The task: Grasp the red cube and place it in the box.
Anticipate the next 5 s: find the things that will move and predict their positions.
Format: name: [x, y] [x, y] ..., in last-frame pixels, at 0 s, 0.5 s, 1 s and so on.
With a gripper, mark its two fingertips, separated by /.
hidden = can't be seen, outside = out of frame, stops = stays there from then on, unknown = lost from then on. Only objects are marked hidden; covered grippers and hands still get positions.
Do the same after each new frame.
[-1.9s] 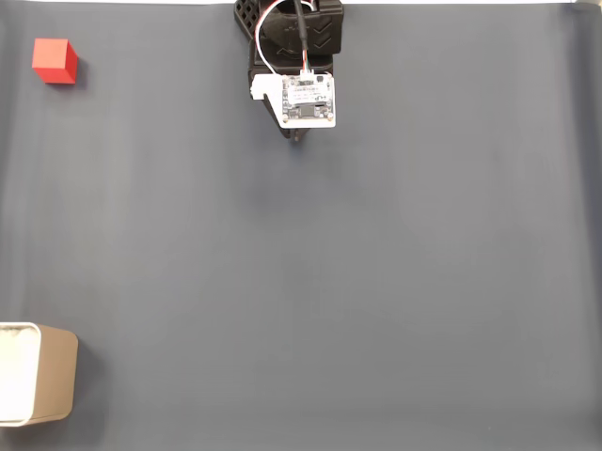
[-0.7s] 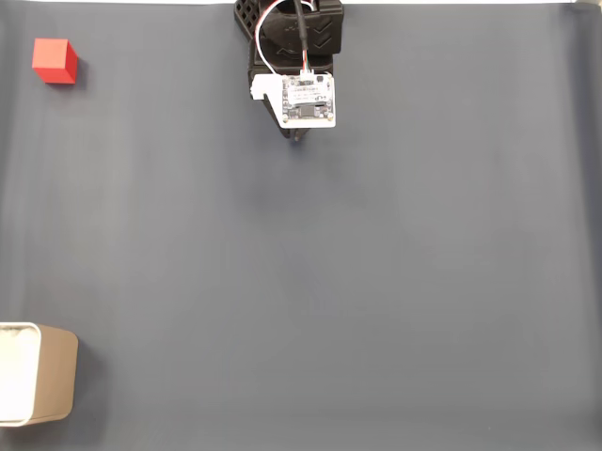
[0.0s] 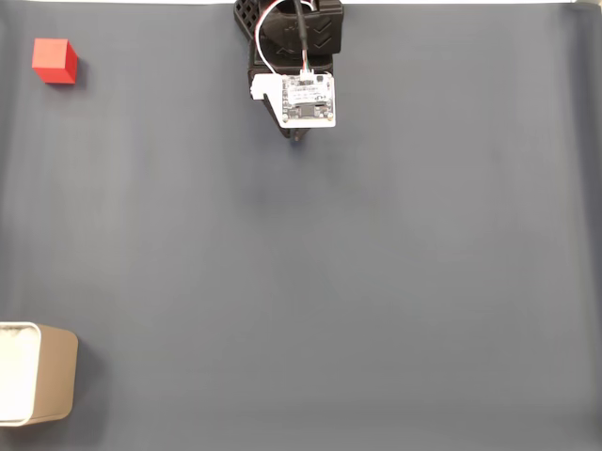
black robot gripper: [290, 137]/[297, 141] [290, 137]/[297, 141] [290, 137]/[297, 141] [290, 138]/[297, 142] [291, 147]/[300, 150] [294, 169]/[306, 170] [236, 153]/[246, 157] [178, 137]/[187, 144] [120, 121]/[127, 131] [75, 71]/[79, 82] [55, 39]/[55, 54]

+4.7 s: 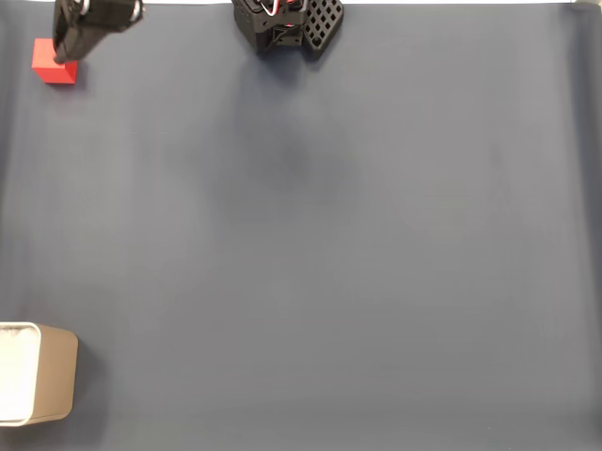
black robot gripper: [56, 51]/[59, 63] [54, 32]/[53, 48] [51, 12]/[46, 33] [53, 3]/[42, 37] [54, 0]/[37, 46] [61, 2]/[40, 58] [67, 6]/[46, 64] [68, 12]/[47, 71] [68, 22]/[48, 80] [67, 29]/[49, 86] [67, 34]/[50, 92]

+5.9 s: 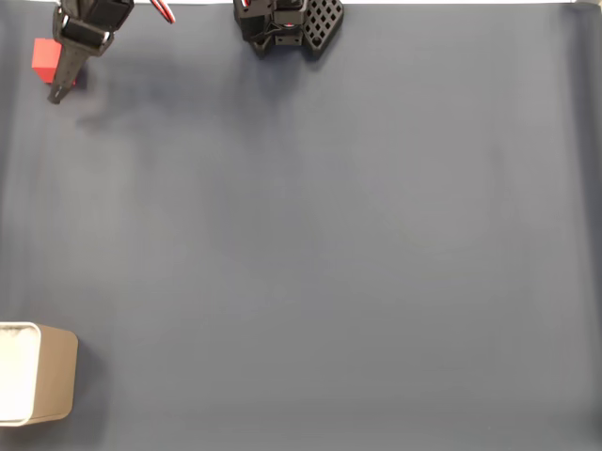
red cube: [55, 61] [55, 61] [55, 61] [55, 63] [60, 64] [65, 65] [59, 64] [39, 78] [42, 135] [62, 202] [47, 256]
black robot gripper: [70, 43]/[54, 102] [68, 45]/[52, 104] [63, 47]/[47, 102] [62, 48]/[43, 88] [64, 48]/[49, 85] [66, 49]/[55, 82] [57, 47]/[49, 83] [34, 59]/[32, 100] [29, 111]/[44, 160] [40, 183]/[71, 229] [24, 239]/[57, 284]

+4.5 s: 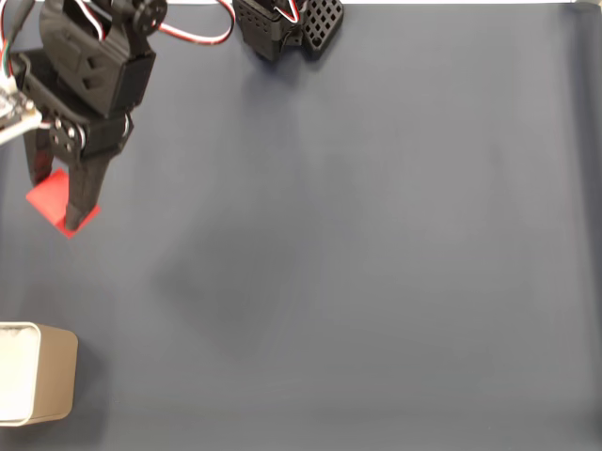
red cube: [62, 202] [47, 256] [26, 297] [8, 332] [1, 361] hidden hidden hidden [17, 367] stops
black robot gripper: [40, 183]/[71, 229] [24, 239]/[57, 284] [7, 277]/[33, 326] [0, 312]/[13, 363] [0, 331]/[2, 382] outside outside outside [0, 338]/[0, 412] [0, 338]/[0, 413] outside

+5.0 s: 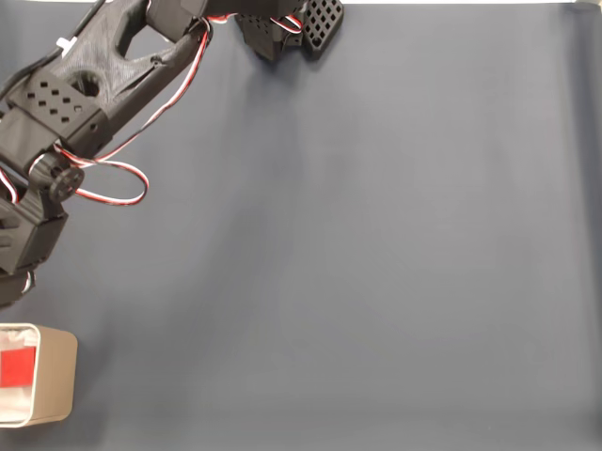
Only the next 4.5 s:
black robot gripper: outside outside [67, 264]/[77, 275] [244, 214]/[257, 219] [292, 182]/[304, 183] [290, 175]/[301, 178] [291, 165]/[301, 168] [291, 142]/[299, 146] [291, 137]/[299, 141] [289, 137]/[298, 141]

